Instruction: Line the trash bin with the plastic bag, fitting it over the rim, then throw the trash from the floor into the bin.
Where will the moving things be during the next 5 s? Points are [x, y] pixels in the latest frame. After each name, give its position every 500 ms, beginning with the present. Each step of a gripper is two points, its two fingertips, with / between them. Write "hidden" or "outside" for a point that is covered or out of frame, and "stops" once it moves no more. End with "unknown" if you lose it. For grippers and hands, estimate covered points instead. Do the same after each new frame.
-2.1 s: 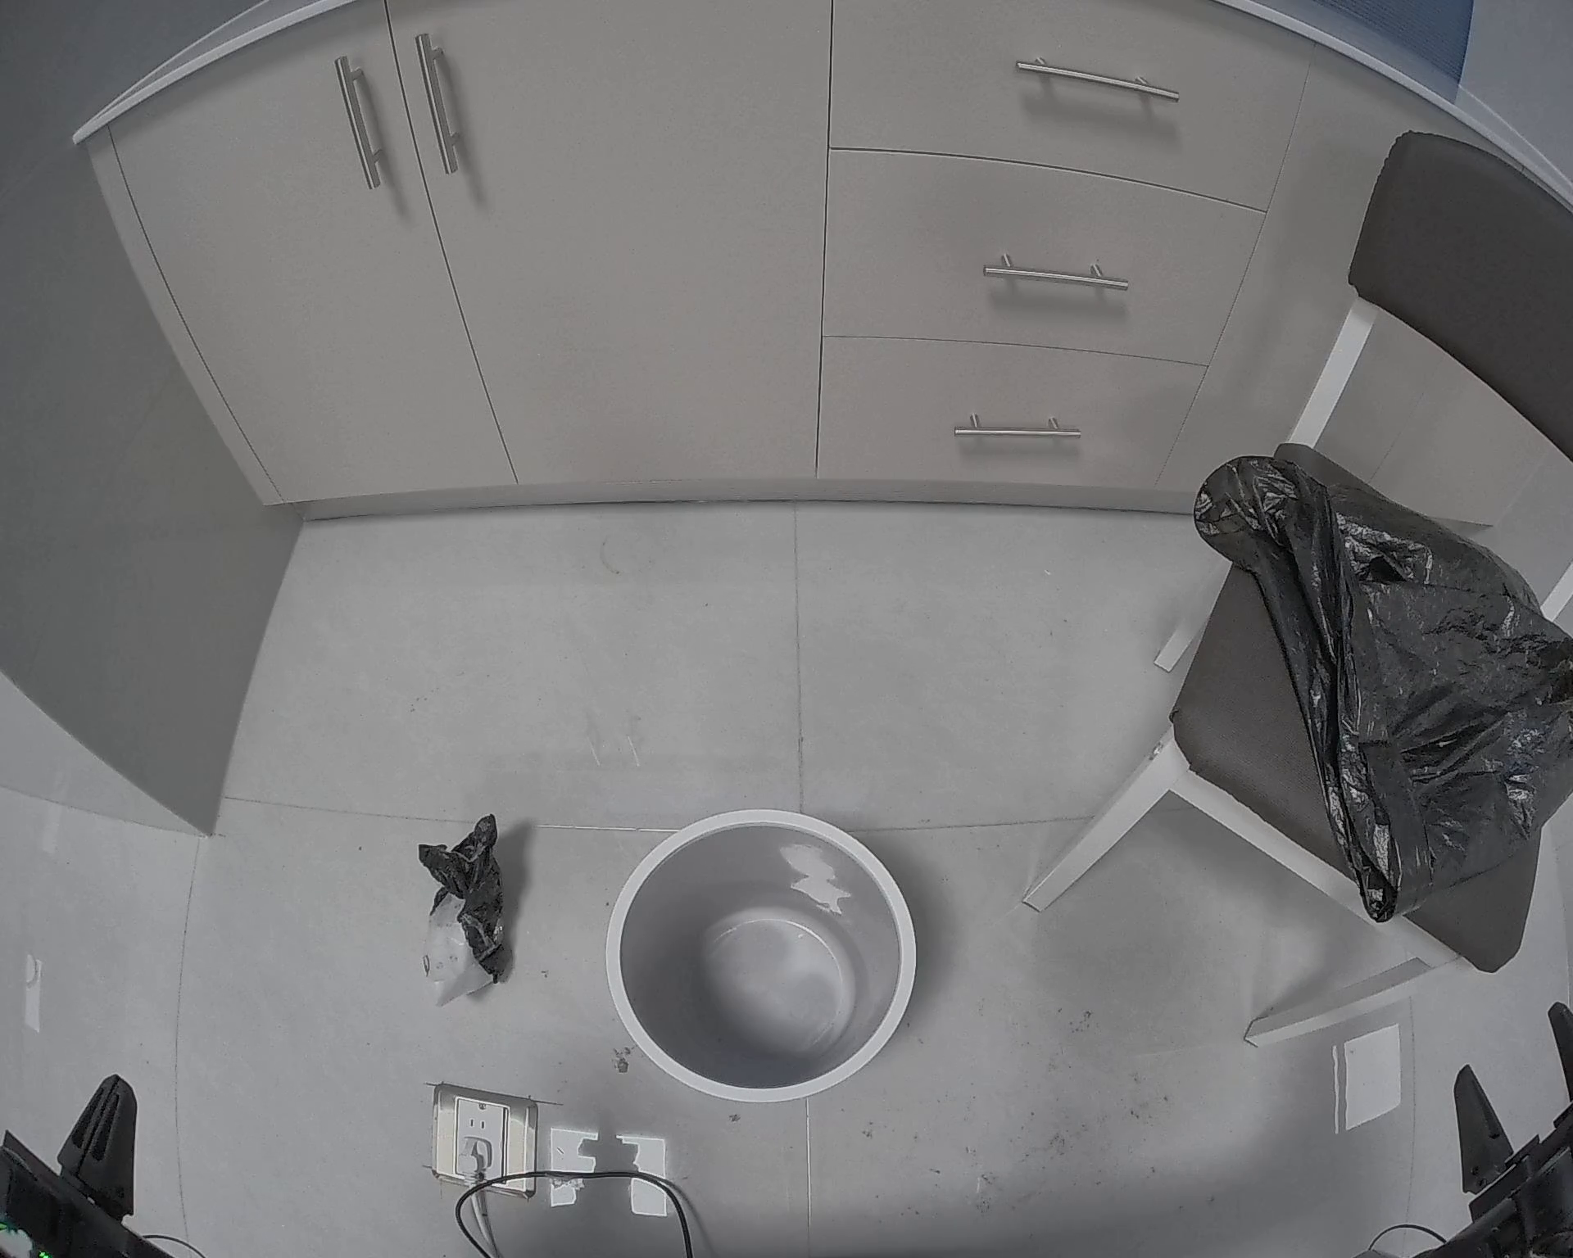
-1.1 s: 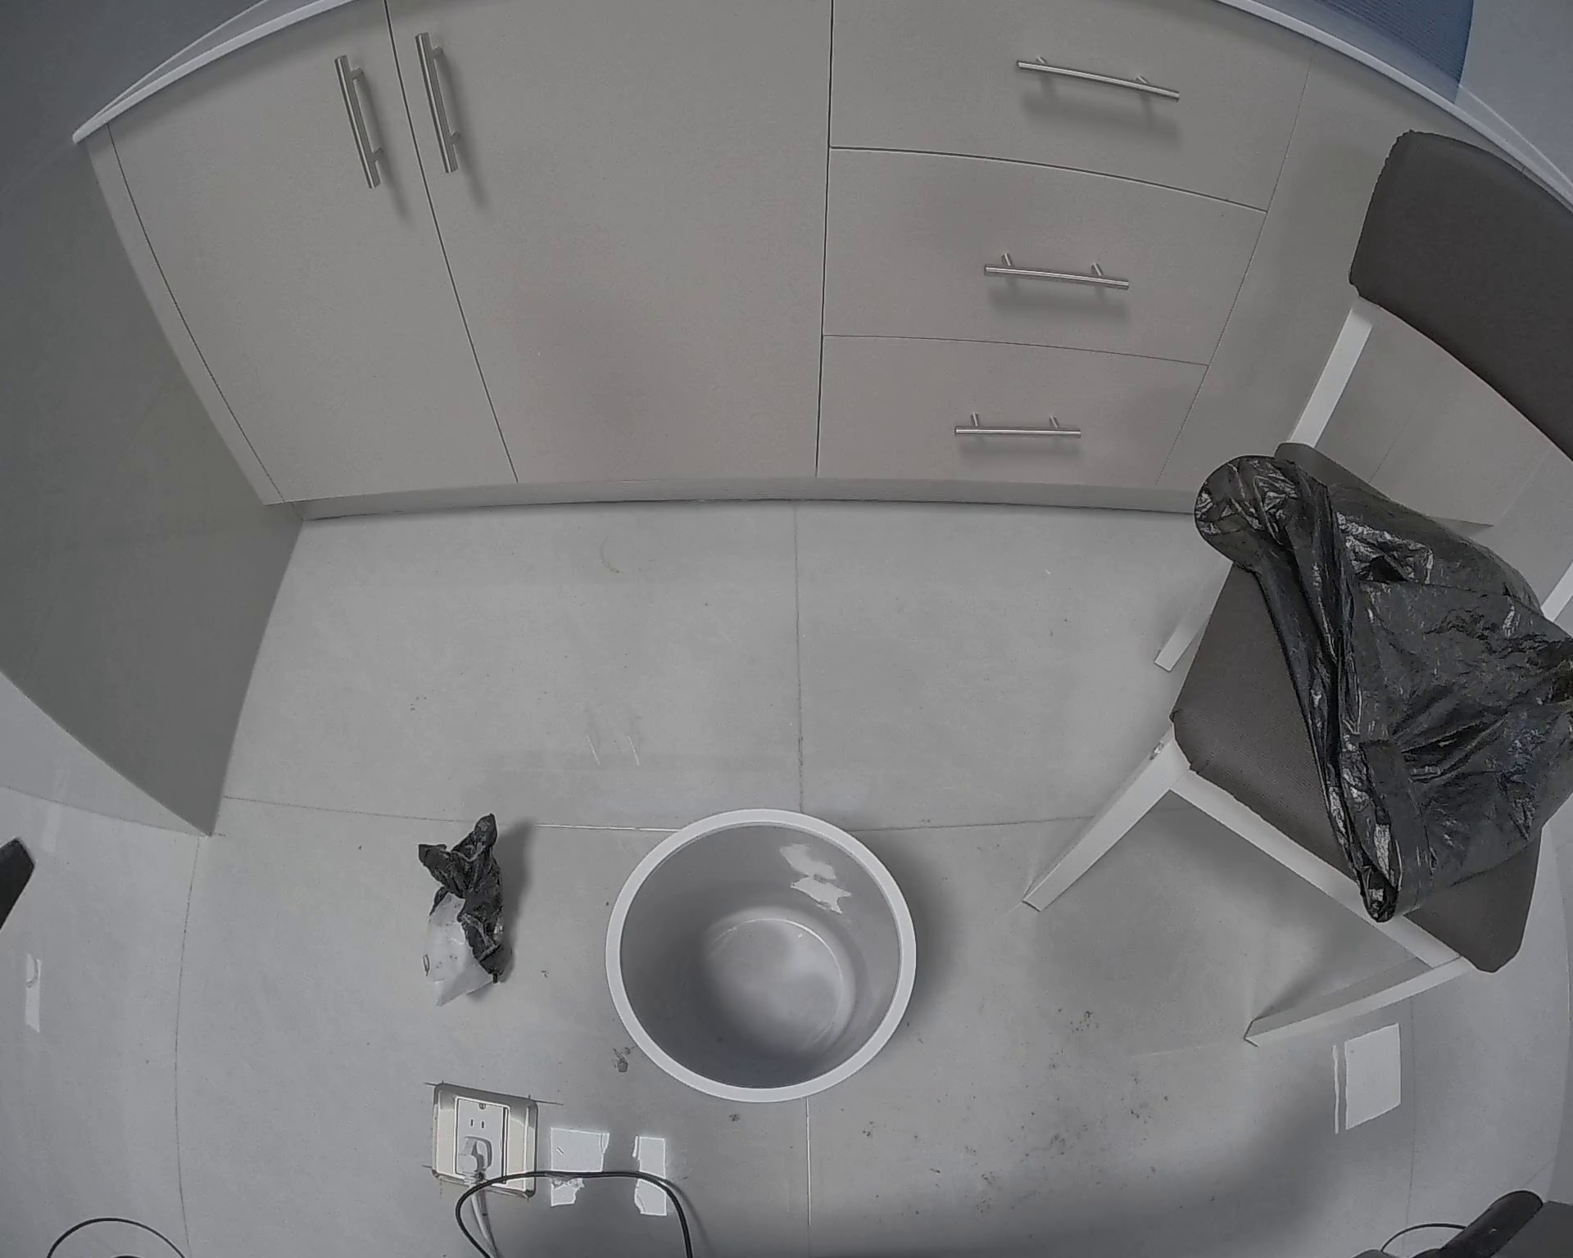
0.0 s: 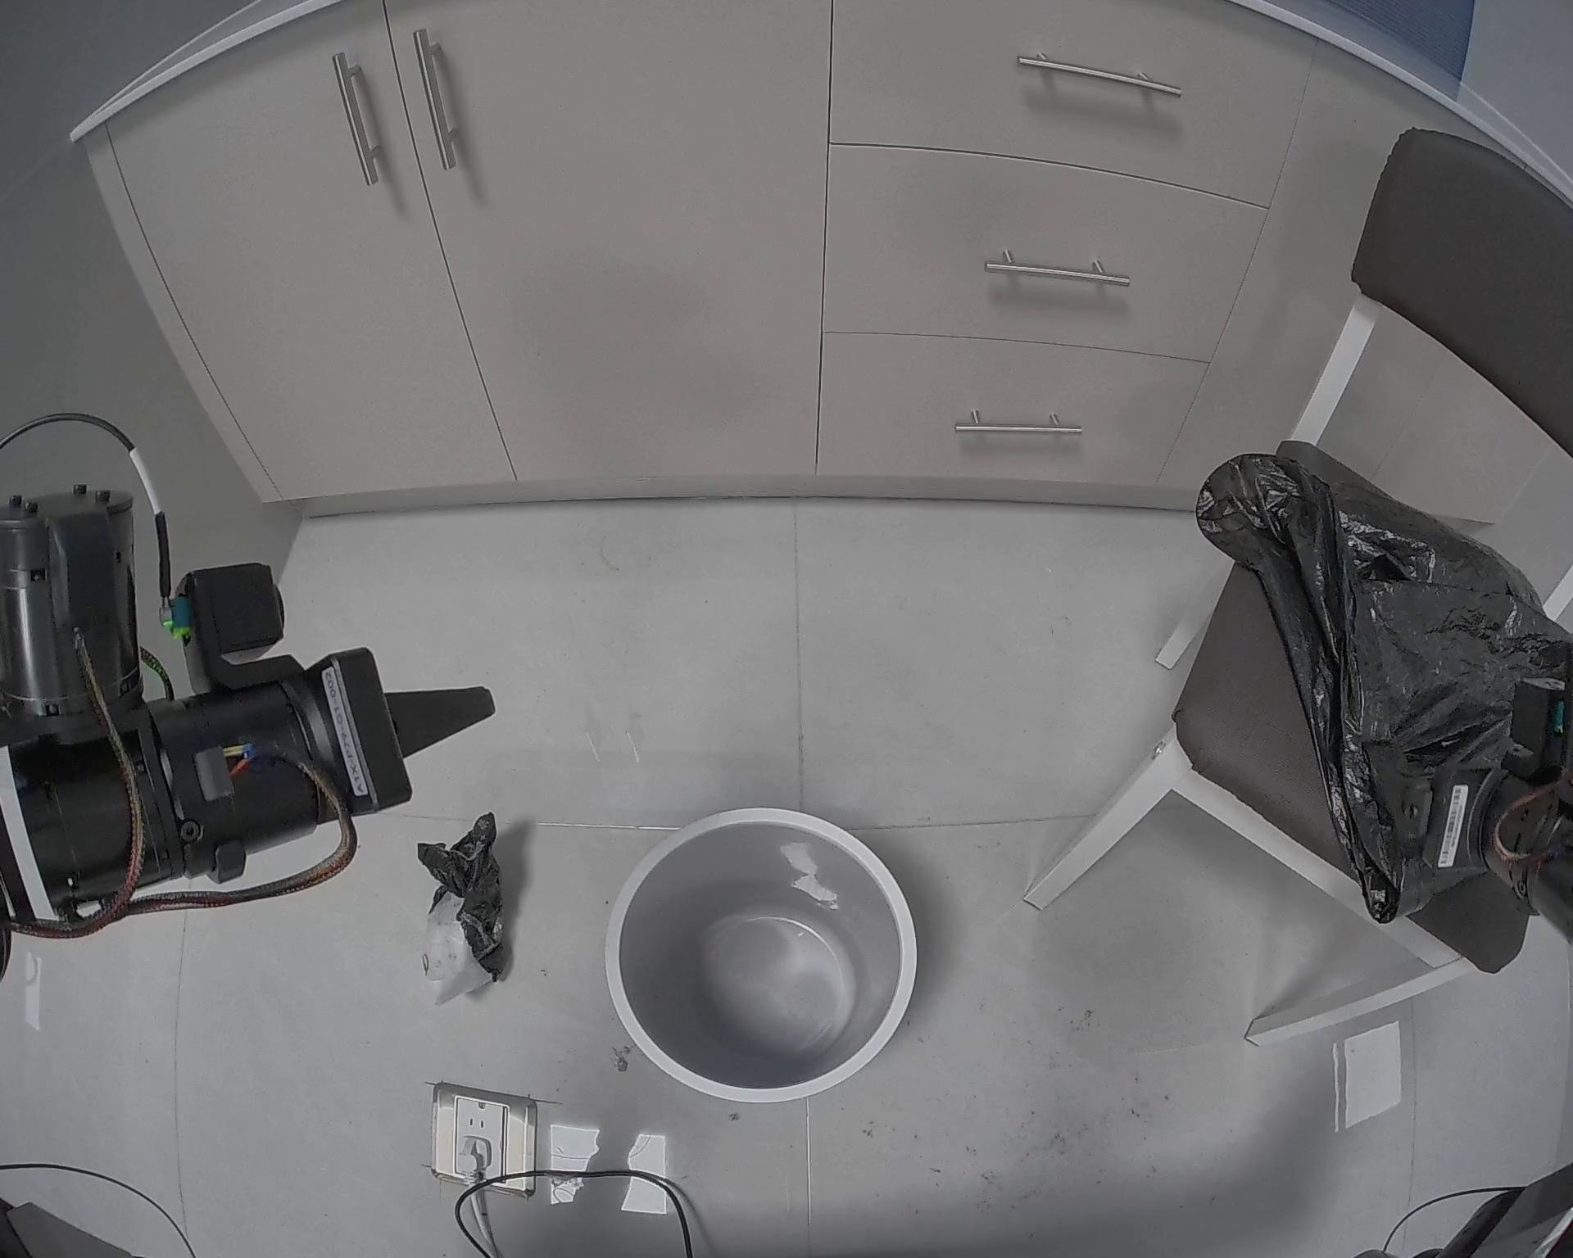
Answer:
black plastic bag: [1406, 668] [1406, 668] [1406, 668] [1406, 668] [1395, 657] [1368, 628] [1330, 610] [1286, 599] [1241, 587] [1266, 592] [1261, 590]
robot's left gripper: [482, 702]/[487, 700] [519, 703]/[525, 701] [535, 664]/[541, 662] [544, 656]/[549, 654] [549, 662]/[554, 660] [556, 680]/[561, 678] [604, 729]/[608, 728] [629, 806]/[633, 807] [668, 802]/[769, 804] [829, 748]/[926, 683] [891, 760]/[997, 704]
robot's right gripper: [1396, 767]/[1505, 762] [1378, 844]/[1484, 842] [1366, 802]/[1474, 806] [1372, 790]/[1480, 793] [1385, 792]/[1455, 795] [1392, 735]/[1396, 737] [1348, 611]/[1351, 615] [1363, 504]/[1366, 509] [1402, 480]/[1404, 486] [1446, 427]/[1447, 434] [1469, 398]/[1469, 405]

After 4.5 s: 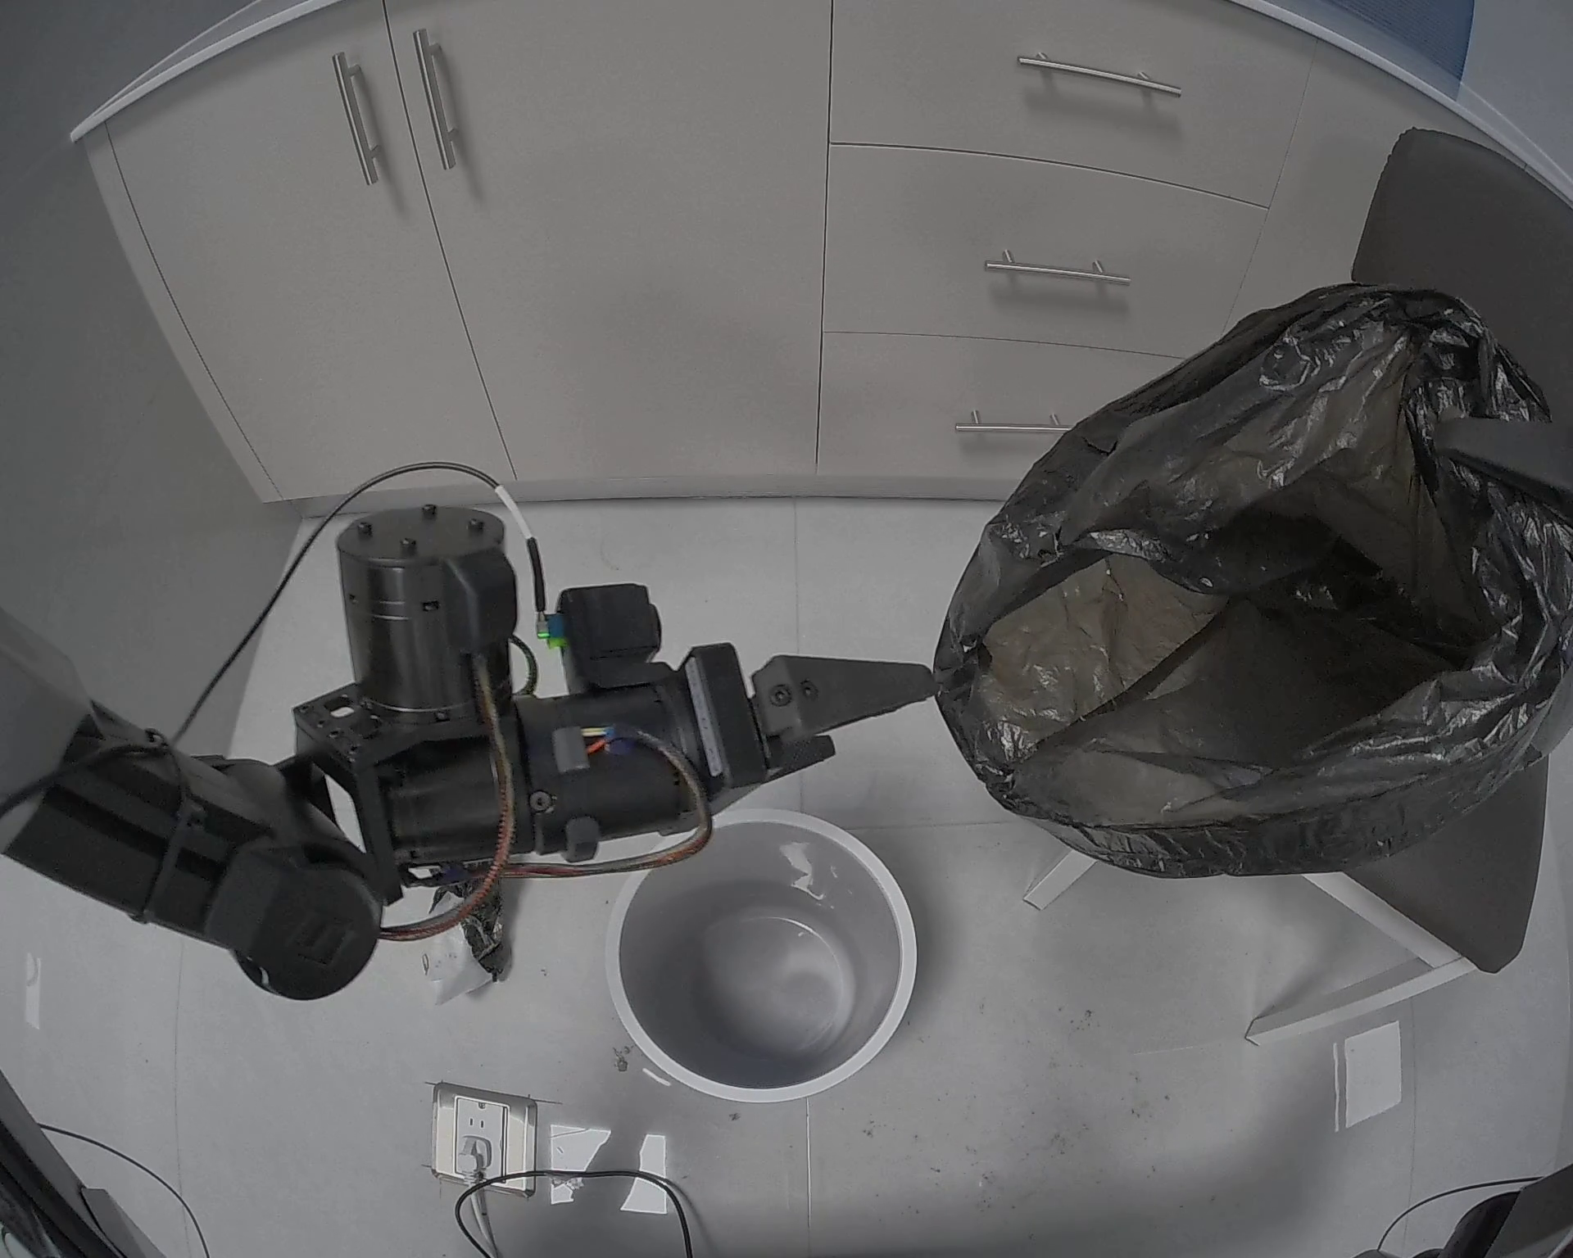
black plastic bag: [1266, 592] [1261, 590] [1263, 607] [1268, 619] [1218, 614] [1129, 600] [964, 621] [752, 756] [656, 915] [581, 967] [583, 966]
robot's left gripper: [829, 748]/[926, 683] [891, 760]/[997, 704] [919, 761]/[1026, 692] [966, 747]/[1076, 676] [1025, 735]/[1035, 729] [957, 738]/[963, 735] [668, 640]/[672, 635] [563, 729]/[566, 723] [495, 863]/[497, 858] [472, 918]/[474, 914] [500, 900]/[503, 896]
robot's right gripper: [1446, 427]/[1447, 434] [1469, 398]/[1469, 405] [1477, 426]/[1476, 434] [1451, 433]/[1450, 440] [1447, 430]/[1447, 437] [1396, 405]/[1397, 412] [1146, 365]/[1150, 371] [841, 668]/[849, 671] [635, 894]/[645, 894] [550, 1002]/[559, 1002] [580, 919]/[589, 920]

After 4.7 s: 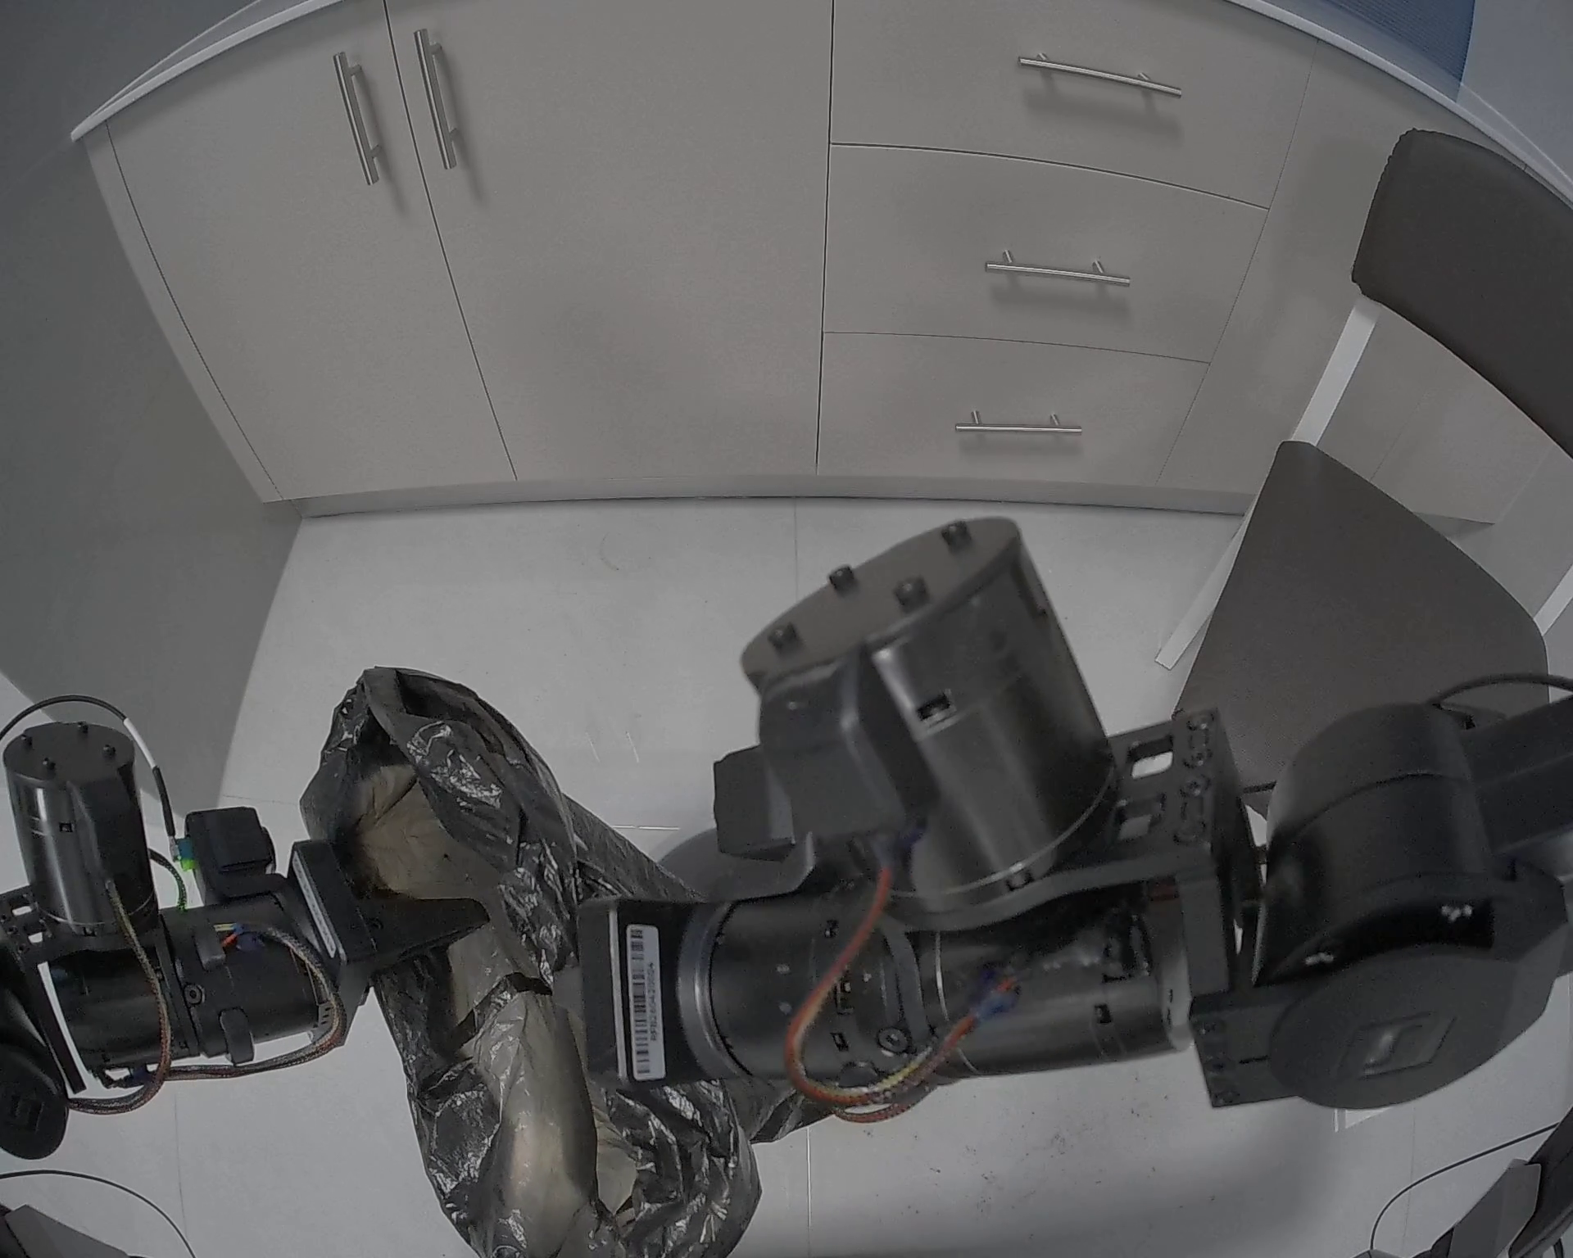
black plastic bag: [551, 988] [604, 951] [657, 914] [689, 901] [705, 904] [745, 899] [745, 909] [739, 916] [733, 922] [736, 922] [746, 926]
robot's left gripper: [479, 917]/[481, 913] [523, 877]/[525, 873] [594, 850]/[597, 847] [618, 881]/[622, 878] [656, 888]/[660, 886] [708, 877]/[712, 876] [672, 905]/[676, 903] [631, 932]/[635, 931] [598, 934]/[603, 933] [587, 922]/[592, 921] [607, 927]/[612, 926]
robot's right gripper: [554, 982]/[563, 982] [602, 882]/[610, 883] [666, 838]/[672, 840] [713, 838]/[719, 840] [760, 839]/[766, 840] [823, 840]/[828, 840] [849, 851]/[854, 851] [888, 879]/[893, 879] [893, 897]/[898, 897] [898, 882]/[903, 881] [906, 892]/[911, 892]

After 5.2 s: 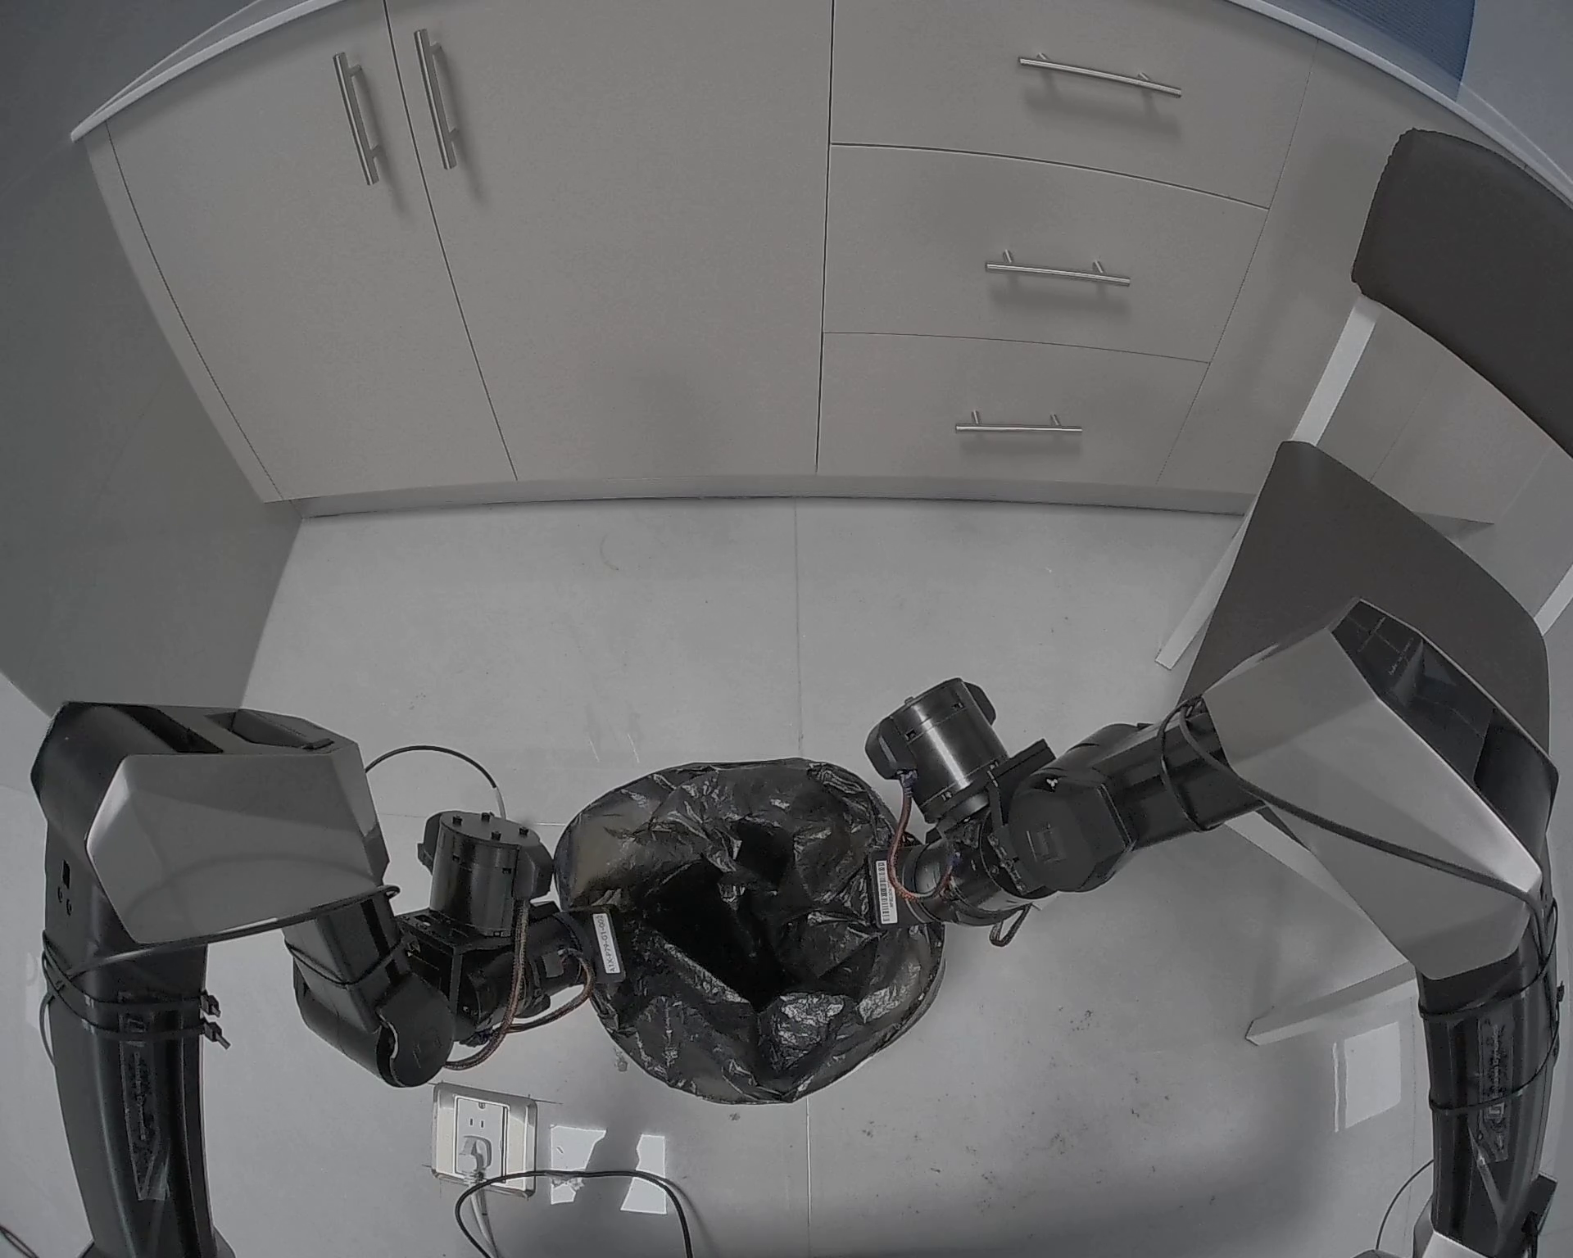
black plastic bag: [750, 929] [757, 929] [757, 924] [757, 921] [777, 919] [786, 922] [794, 924] [799, 926] [799, 926] [801, 926] [801, 912]
robot's left gripper: [610, 926]/[614, 926] [617, 926]/[622, 925] [621, 921]/[625, 920] [622, 921]/[627, 921] [637, 928]/[642, 928] [593, 926]/[693, 928] [575, 908]/[681, 905] [571, 909]/[677, 906] [575, 916]/[681, 915] [588, 919]/[694, 922] [590, 893]/[693, 891]
robot's right gripper: [909, 894]/[914, 893] [849, 902]/[968, 888] [789, 816]/[915, 808] [784, 816]/[909, 807] [813, 790]/[934, 786] [815, 795]/[935, 791] [821, 795]/[939, 792] [837, 792]/[953, 791] [836, 795]/[954, 790] [825, 831]/[943, 823] [844, 824]/[959, 818]

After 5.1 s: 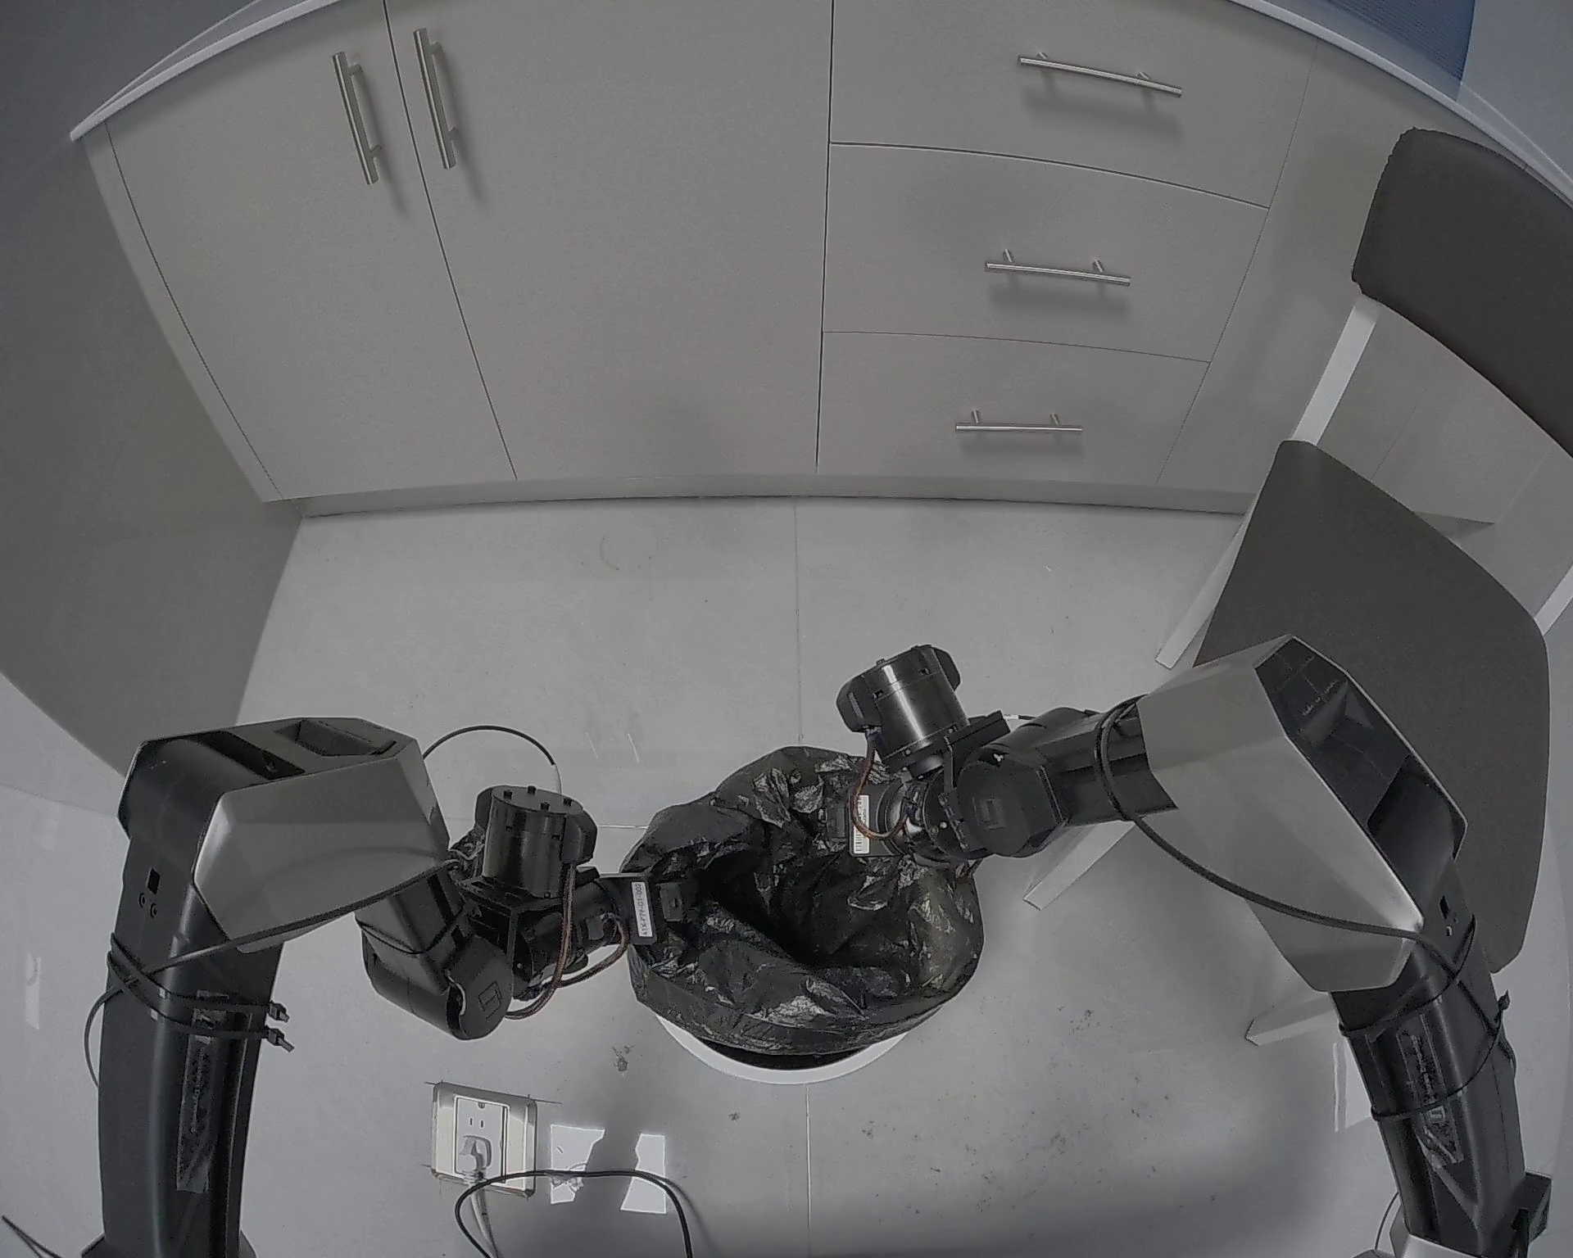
robot's right gripper: [842, 818]/[956, 814] [828, 777]/[942, 783] [824, 751]/[938, 761] [781, 828]/[914, 819] [742, 908]/[868, 877] [738, 942]/[857, 908] [704, 1014]/[823, 972] [687, 1074]/[807, 1029] [677, 1139]/[798, 1089] [684, 1180]/[803, 1125] [677, 1203]/[796, 1147]

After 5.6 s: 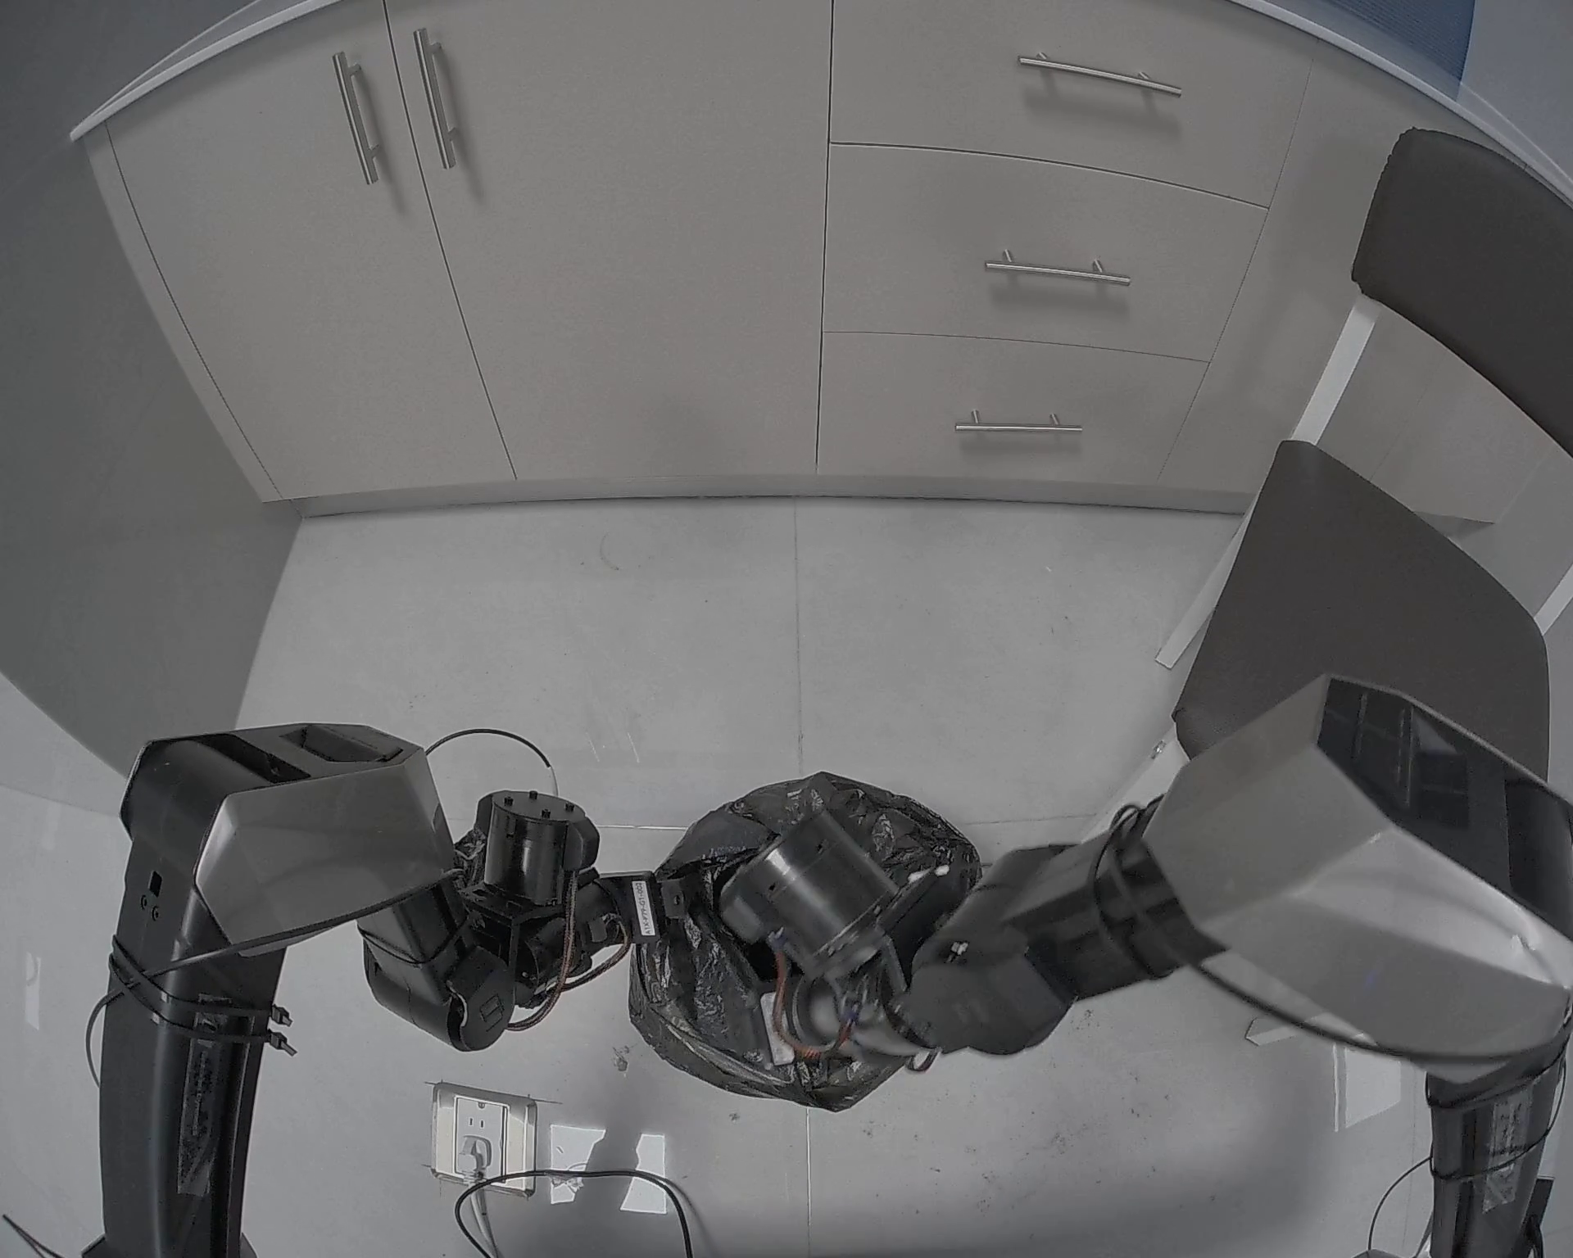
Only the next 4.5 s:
crumpled black and white trash: hidden hidden hidden hidden hidden hidden [465, 909] [465, 909] [465, 909] [460, 953]
robot's left gripper: [588, 883]/[691, 878] [610, 883]/[715, 879] [612, 884]/[717, 882] [613, 881]/[718, 878] [604, 856]/[713, 852] [550, 764]/[664, 742] [329, 623]/[416, 579] [320, 614]/[393, 572] [376, 815]/[445, 775] [411, 997]/[480, 958]
robot's right gripper: [735, 1027]/[869, 998] [849, 901]/[971, 893] [869, 897]/[983, 894] [887, 865]/[999, 868] [859, 880]/[978, 881] [794, 854]/[932, 850] [795, 708]/[947, 722] [820, 624]/[972, 653] [836, 619]/[982, 649] [841, 622]/[984, 652]

